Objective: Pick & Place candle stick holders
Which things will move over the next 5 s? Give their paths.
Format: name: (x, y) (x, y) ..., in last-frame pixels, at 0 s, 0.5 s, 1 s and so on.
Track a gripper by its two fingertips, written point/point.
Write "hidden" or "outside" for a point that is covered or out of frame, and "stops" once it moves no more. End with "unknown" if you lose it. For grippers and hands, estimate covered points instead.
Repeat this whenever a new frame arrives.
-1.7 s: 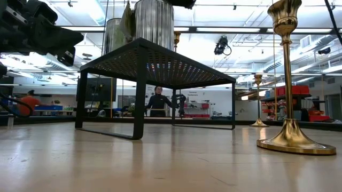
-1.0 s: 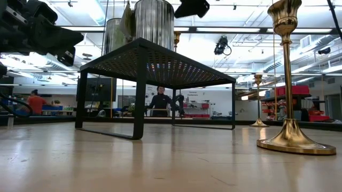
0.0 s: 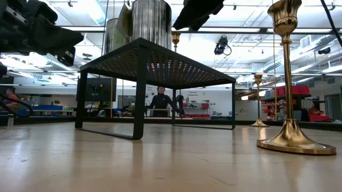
robot's right gripper: (177, 27)/(177, 27) (172, 18)/(172, 18) (170, 23)/(170, 23) (167, 19)/(167, 19) (178, 20)/(178, 20) (184, 3)/(183, 4) (221, 16)/(219, 19) (245, 32)/(237, 39) (272, 23)/(249, 39) outside/(280, 28) (338, 21)/(281, 47)

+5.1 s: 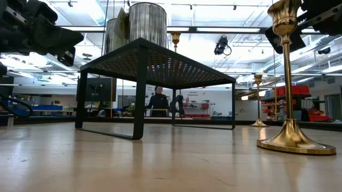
robot's right gripper: (338, 25)/(281, 51) outside/(279, 44) outside/(283, 62) outside/(279, 76) (341, 52)/(273, 75) (317, 49)/(266, 68) (309, 51)/(270, 66) (305, 53)/(273, 65) (288, 57)/(266, 65) (284, 59)/(269, 64) (282, 60)/(271, 63)

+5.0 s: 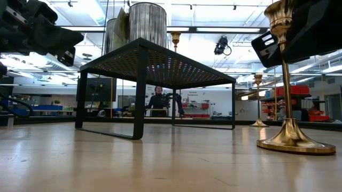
brass candlestick holder: (288, 81) (283, 81) (248, 39) (219, 8) (213, 19) (207, 29) (202, 37) (203, 39) (200, 44) (196, 48) (194, 50)
robot's right gripper: (282, 60)/(272, 63) (277, 61)/(275, 61) outside outside (199, 5)/(199, 6) (199, 26)/(199, 26) (200, 29)/(200, 30) (200, 23)/(201, 24) (196, 42)/(196, 42) (191, 44)/(191, 44) (191, 46)/(192, 47)

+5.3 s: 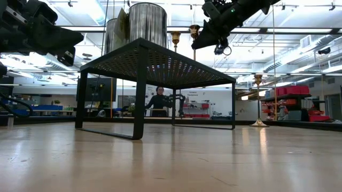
robot's right gripper: (192, 47)/(192, 47) (191, 47)/(192, 48) (191, 46)/(193, 49) (192, 41)/(197, 50) (201, 51)/(204, 58) (205, 67)/(206, 69) (204, 70)/(204, 70) (199, 74)/(199, 74) (196, 72)/(196, 72) (195, 71)/(195, 71) (196, 63)/(196, 63)

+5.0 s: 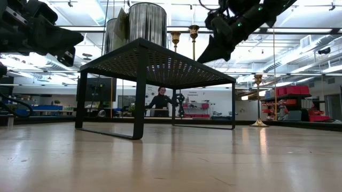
robot's right gripper: (196, 63)/(196, 63) (197, 47)/(197, 48) (199, 34)/(199, 36) (216, 16)/(214, 20) outside outside outside/(312, 4) outside/(336, 8) outside/(336, 72) outside/(327, 80) outside/(333, 85)

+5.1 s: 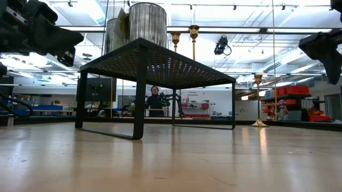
silver candle jar with label: hidden hidden hidden hidden hidden hidden (323, 48) (279, 28) (237, 22) (214, 27) (204, 34)
robot's right gripper: outside/(336, 85) outside outside outside outside outside outside/(316, 48) (315, 3)/(264, 29) (248, 7)/(218, 23) (211, 25)/(198, 33) (196, 26)/(187, 34)

